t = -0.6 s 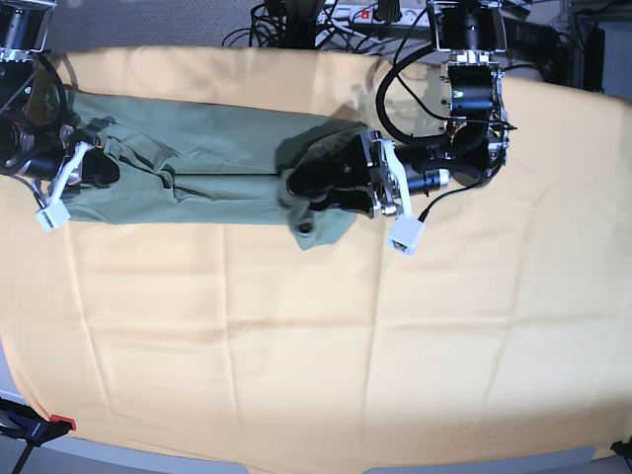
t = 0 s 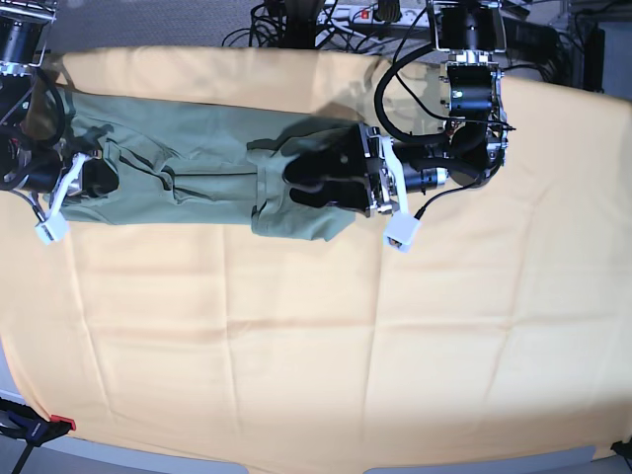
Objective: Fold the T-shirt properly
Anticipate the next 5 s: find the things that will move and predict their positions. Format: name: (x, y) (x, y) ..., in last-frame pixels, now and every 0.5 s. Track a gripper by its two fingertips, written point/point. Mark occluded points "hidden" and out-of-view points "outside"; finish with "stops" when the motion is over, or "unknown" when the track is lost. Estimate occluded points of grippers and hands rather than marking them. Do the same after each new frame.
green T-shirt: (204, 167) (203, 167) (202, 166) (201, 166) (201, 166) (201, 166) (202, 166) (204, 167) (193, 175) (182, 184) (171, 193)
robot's left gripper: (300, 199)/(293, 181) (345, 219)/(345, 218) (309, 189)/(309, 189) (310, 200)/(309, 199) (309, 200)/(309, 200) (309, 200)/(309, 200) (309, 201)/(308, 200) (303, 206)/(303, 205) (390, 243)/(390, 243) (424, 228)/(423, 228) (422, 220)/(422, 220)
robot's right gripper: (116, 196)/(110, 199) (119, 209)/(112, 212) (115, 235)/(109, 238) (59, 220)/(45, 221) (65, 172)/(45, 170) (83, 166)/(74, 161) (114, 163)/(104, 161) (118, 165)/(117, 165) (77, 201)/(75, 201) (46, 219)/(44, 219) (141, 217)/(138, 220)

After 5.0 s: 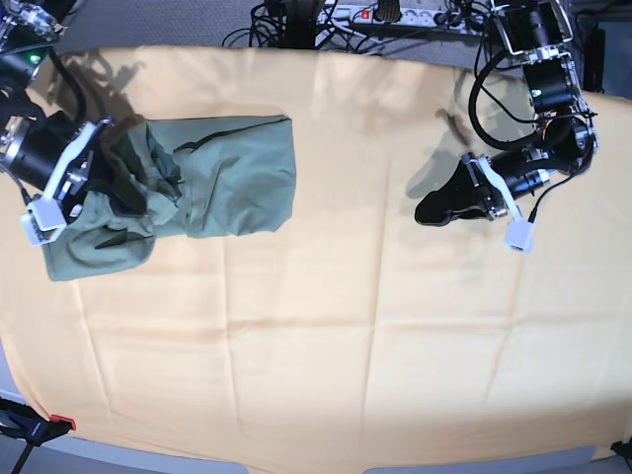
green T-shirt: (171, 193) (196, 189) (220, 185) (235, 183) (235, 183) (235, 182) (236, 181) (239, 179) stops
robot's left gripper: (422, 220)/(422, 220) (422, 217)/(422, 217) (422, 216)/(421, 216) (422, 219)/(422, 219) (424, 221)/(424, 220) (426, 221)/(425, 220) (426, 221)/(426, 220) (426, 222)/(425, 221) (425, 229)/(425, 228) (344, 260)/(333, 245) (312, 262)/(298, 243)
robot's right gripper: (141, 217)/(138, 220) (243, 197)/(239, 202) (272, 200)/(241, 252) (184, 200)/(183, 202) (246, 123)/(224, 161) (269, 126)/(243, 160) (250, 140)/(248, 143) (290, 154)/(288, 158) (284, 209)/(255, 251) (172, 231)/(136, 259) (175, 212)/(140, 239)

